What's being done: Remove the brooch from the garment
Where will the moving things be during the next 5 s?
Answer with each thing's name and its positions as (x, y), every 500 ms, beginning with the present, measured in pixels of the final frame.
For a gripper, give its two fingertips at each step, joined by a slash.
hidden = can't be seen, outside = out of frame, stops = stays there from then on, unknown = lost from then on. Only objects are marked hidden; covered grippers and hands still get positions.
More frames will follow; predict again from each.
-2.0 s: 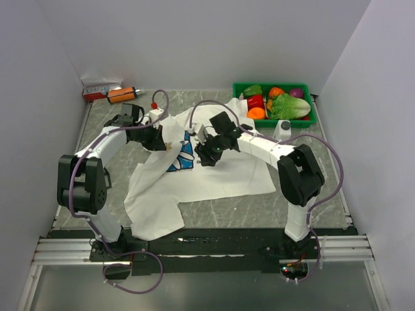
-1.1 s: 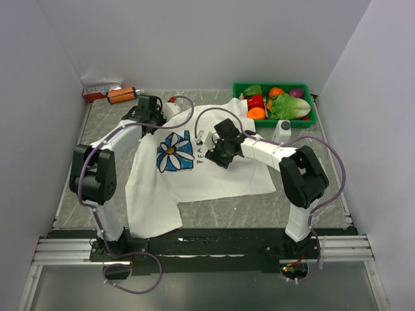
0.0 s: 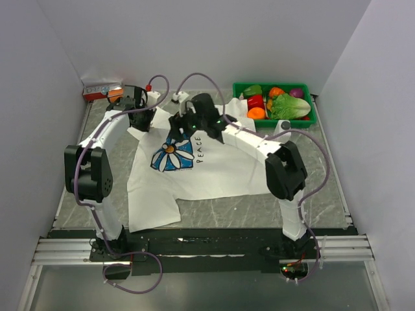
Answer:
small gold brooch: hidden (151, 130) (150, 131) (148, 125) (164, 117) (186, 117) (189, 117) (190, 119) (191, 121) stops
robot's left gripper: (149, 129)/(149, 129) (150, 134)/(150, 134) (149, 135)/(149, 135) (145, 132)/(145, 132) (168, 115)/(168, 115) (185, 119)/(185, 119) (187, 119)/(187, 119) (189, 121)/(189, 121) (188, 123)/(188, 123) stops
robot's right gripper: (169, 136)/(179, 126) (157, 145)/(167, 139) (159, 144)/(159, 144) (172, 138)/(174, 136) (197, 117)/(203, 108) (193, 120)/(198, 110) (190, 124)/(194, 114) (190, 125)/(194, 115) (192, 128)/(195, 119) stops

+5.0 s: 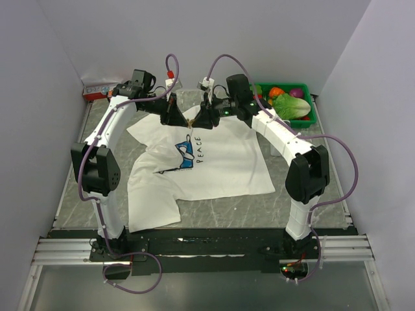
robot's left gripper: (189, 125)/(189, 125) (189, 125)/(189, 125) (189, 125)/(189, 125) (189, 126)/(189, 126) (189, 126)/(189, 126) (189, 126)/(189, 126) (190, 128)/(190, 128) (190, 134)/(190, 134) (191, 130)/(191, 130) stops
robot's right gripper: (192, 125)/(194, 121) (192, 125)/(193, 122) (192, 124)/(194, 121) (192, 123)/(193, 120) (191, 122)/(193, 119) (192, 120)/(195, 117) (208, 118)/(210, 110) (202, 129)/(205, 123) (198, 131)/(200, 125) (198, 132)/(200, 126) (198, 137)/(200, 131)

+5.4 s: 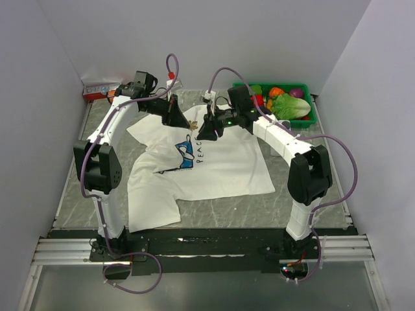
small gold brooch: (193, 125) (193, 126) (194, 126) (194, 126) (195, 126) (196, 125) (196, 125) (181, 143) (133, 171) (105, 186) hidden
robot's left gripper: (190, 126)/(190, 126) (193, 128)/(193, 128) (194, 128)/(194, 128) (194, 127)/(194, 127) (194, 126)/(194, 126) (195, 126)/(195, 126) (194, 127)/(194, 127) (181, 143)/(181, 143) (128, 171)/(128, 171) (91, 189)/(91, 189) (87, 182)/(87, 182)
robot's right gripper: (197, 138)/(199, 132) (194, 129)/(196, 122) (195, 127)/(197, 121) (195, 126)/(198, 120) (196, 124)/(199, 119) (197, 123)/(201, 118) (210, 120)/(213, 112) (225, 154)/(229, 148) (225, 154)/(229, 147) (215, 149)/(219, 142) (212, 151)/(217, 144)

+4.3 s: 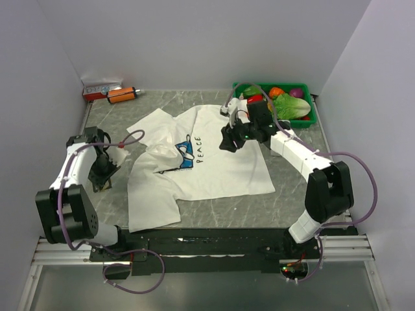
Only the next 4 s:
robot's left gripper: (102, 189)/(102, 189) (86, 186)/(86, 186) (90, 182)/(90, 182) (94, 181)/(94, 181) (96, 179)/(96, 179) (97, 178)/(98, 179) (99, 182)/(102, 184) (111, 180)/(115, 182) (135, 115)/(150, 121)
robot's right gripper: (219, 148)/(224, 141) (214, 153)/(218, 146) (213, 152)/(217, 145) (213, 154)/(217, 147) (212, 154)/(217, 148) (212, 155)/(216, 148) (212, 155)/(216, 148) (212, 156)/(216, 149) (210, 108)/(226, 96)

